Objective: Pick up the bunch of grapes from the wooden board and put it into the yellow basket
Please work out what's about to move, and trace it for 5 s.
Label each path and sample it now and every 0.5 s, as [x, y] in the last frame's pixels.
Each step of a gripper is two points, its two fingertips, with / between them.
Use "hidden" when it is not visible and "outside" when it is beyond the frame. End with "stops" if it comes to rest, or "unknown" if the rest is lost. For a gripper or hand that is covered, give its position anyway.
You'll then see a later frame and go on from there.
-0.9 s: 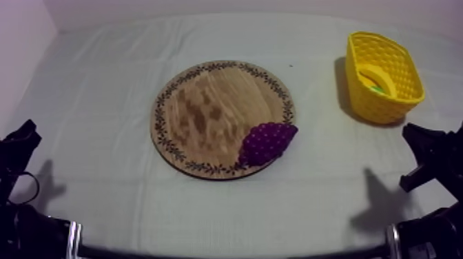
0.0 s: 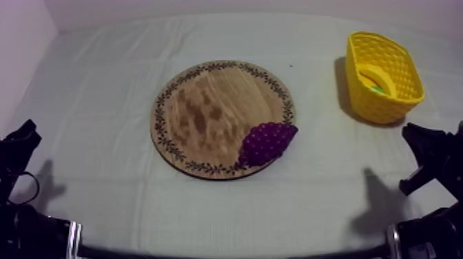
purple bunch of grapes: [266, 144] [266, 144] [266, 144] [266, 144] [266, 144] [266, 144] [267, 135] [267, 123] [268, 112] [309, 42] [370, 18]
right gripper: [409, 124]/[403, 130] [413, 119]/[408, 126] [427, 53]/[424, 61] [379, 35]/[381, 44] [327, 52]/[338, 81] [284, 110]/[303, 133] [273, 117]/[292, 140] [270, 110]/[287, 134] [266, 103]/[282, 128] [307, 41]/[314, 65] [367, 21]/[367, 41]

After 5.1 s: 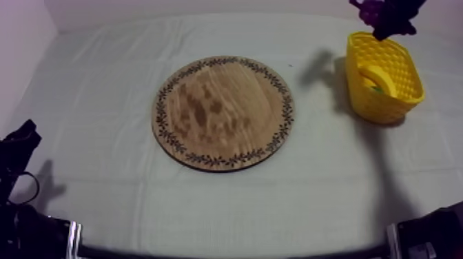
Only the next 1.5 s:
purple bunch of grapes: [383, 16] [374, 69] [369, 73] [369, 73]
right gripper: [380, 20]/[378, 38] [389, 48]/[388, 65] [405, 45]/[408, 52] [418, 41]/[420, 51]

